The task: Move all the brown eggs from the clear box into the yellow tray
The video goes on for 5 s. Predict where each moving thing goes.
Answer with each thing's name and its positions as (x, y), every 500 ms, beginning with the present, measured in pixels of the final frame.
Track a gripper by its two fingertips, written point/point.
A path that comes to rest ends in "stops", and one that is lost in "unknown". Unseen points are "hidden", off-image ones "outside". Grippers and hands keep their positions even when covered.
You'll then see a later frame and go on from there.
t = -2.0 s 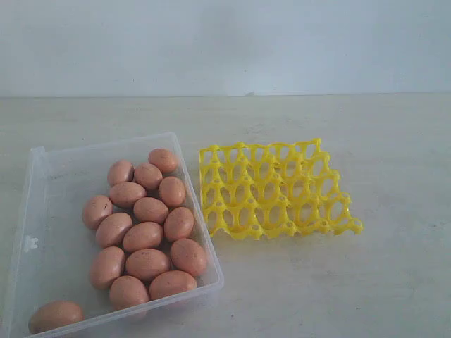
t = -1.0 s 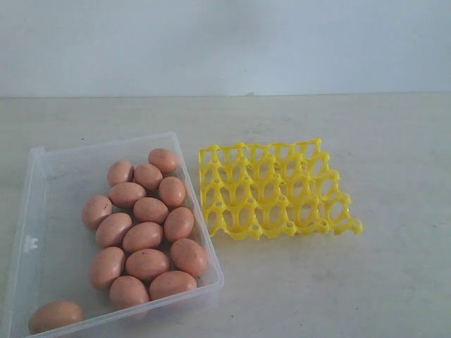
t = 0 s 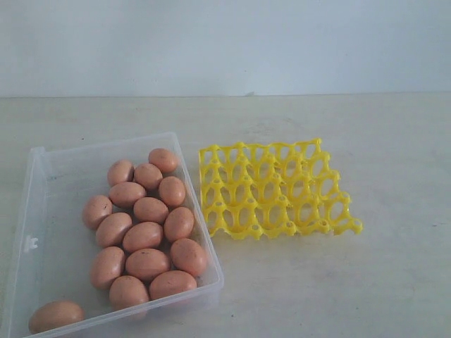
brown egg: (151, 211) (151, 211) (151, 211) (151, 211) (151, 211) (151, 211) (151, 211) (152, 211) (152, 212) (151, 212) (149, 189)
brown egg: (107, 268) (107, 268) (107, 268) (107, 268) (107, 268) (107, 268) (107, 268) (107, 268) (107, 268) (100, 272) (89, 279)
brown egg: (142, 237) (142, 237) (142, 237) (142, 237) (142, 237) (142, 237) (142, 237) (142, 238) (143, 240) (138, 247) (131, 253)
brown egg: (147, 265) (147, 265) (147, 265) (147, 265) (147, 265) (147, 265) (147, 265) (147, 265) (147, 267) (148, 272) (148, 275)
brown egg: (129, 294) (129, 294) (129, 294) (129, 294) (129, 294) (129, 294) (129, 294) (129, 295) (126, 297) (120, 300) (114, 301)
robot's right gripper: outside outside (393, 45)/(416, 44) (167, 136)/(184, 115) (107, 185)/(127, 155) (114, 204)/(128, 174) (115, 207)/(122, 177) (139, 215)/(147, 187) (141, 225)/(153, 198) (139, 242)/(154, 212) (134, 226)/(153, 199)

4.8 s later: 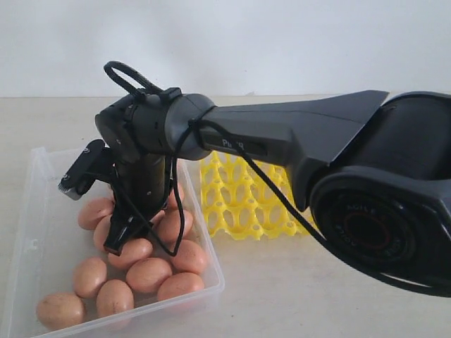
brown egg: (149, 212) (149, 154) (147, 164) (145, 171) hidden hidden hidden (232, 130) (227, 134) (223, 137) (221, 139)
brown egg: (61, 311) (47, 320) (49, 319) (50, 319) stops
robot's right gripper: (139, 240)/(154, 212) (125, 170)/(152, 147) (97, 195)/(133, 181) (136, 163)/(168, 150) (181, 115)/(213, 108) (199, 118)/(228, 111) (211, 118)/(239, 112) (218, 129)/(246, 123) (209, 137)/(237, 134) (208, 143)/(236, 139) (207, 142)/(235, 138)

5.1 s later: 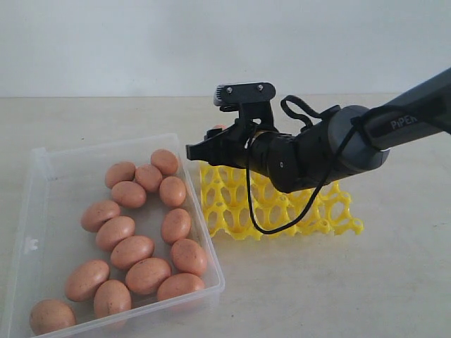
brown egg: (221, 139) (219, 140) (216, 144) (216, 139) hidden hidden (222, 153) stops
robot's right gripper: (207, 142)/(235, 138) (205, 143)/(233, 140) (202, 147)/(230, 143) (202, 143)/(230, 137) (201, 142)/(231, 134) (198, 125)/(229, 115) (127, 155)/(158, 127) (99, 240)/(112, 198) (115, 269)/(116, 228) (118, 275)/(121, 235) (125, 274)/(130, 234)

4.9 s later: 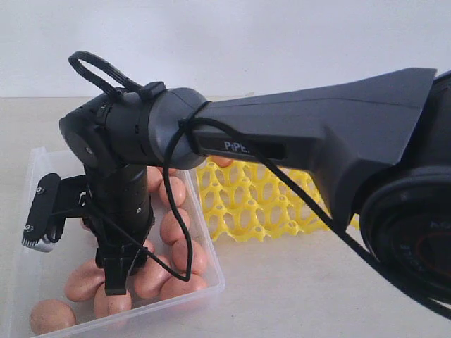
brown egg: hidden hidden hidden hidden hidden (243, 89) (243, 97) (242, 110) (241, 124) (242, 141) (243, 142)
brown egg: (87, 280) (84, 279) (77, 279) (71, 282) (69, 284) (69, 284) (76, 274) (86, 256) (96, 238) (111, 220) (113, 216)
brown egg: (100, 215) hidden hidden (61, 193) (67, 188) (77, 179) (84, 176) (89, 177) (93, 178) stops
brown egg: (133, 254) (131, 256) (122, 258) (119, 233) (122, 218) (123, 221) (129, 224) (136, 226) (144, 227) stops
robot's right gripper: (126, 274)/(130, 234) (124, 285)/(129, 245) (120, 284)/(126, 250) (77, 200)/(110, 182) (134, 132)/(166, 121) (211, 119)/(237, 105) (242, 99)/(270, 86) (233, 136)/(259, 122) (230, 138)/(256, 125) (232, 151)/(257, 138) (232, 150)/(257, 137)

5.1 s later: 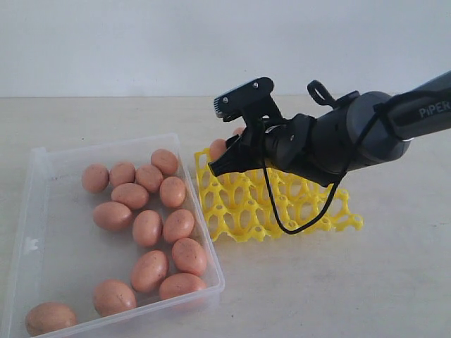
robot's right gripper: (231, 149)/(256, 136) (231, 150)/(256, 137) (230, 148)/(259, 134) (225, 103)/(258, 87) (132, 146)/(160, 124) (125, 149)/(125, 149) (145, 185)/(145, 185) (98, 201)/(115, 170) (90, 235)/(98, 203) (80, 230)/(90, 198) (98, 235)/(107, 196)

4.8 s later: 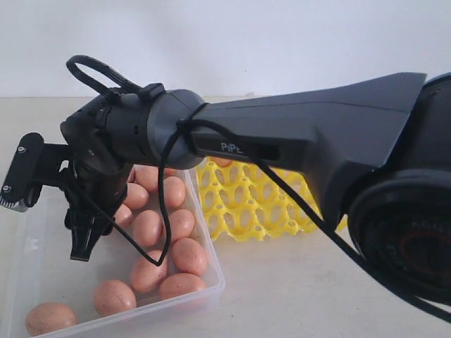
brown egg: (113, 216) hidden hidden hidden (232, 89) (281, 108) hidden hidden hidden hidden hidden
robot's right gripper: (89, 229)/(99, 194) (105, 239)/(114, 200) (107, 233)/(115, 202) (96, 185)/(115, 157) (201, 99)/(230, 79) (266, 113)/(295, 98) (262, 131)/(290, 118) (259, 130)/(286, 119) (255, 131)/(282, 120) (259, 131)/(286, 121) (261, 131)/(287, 121)

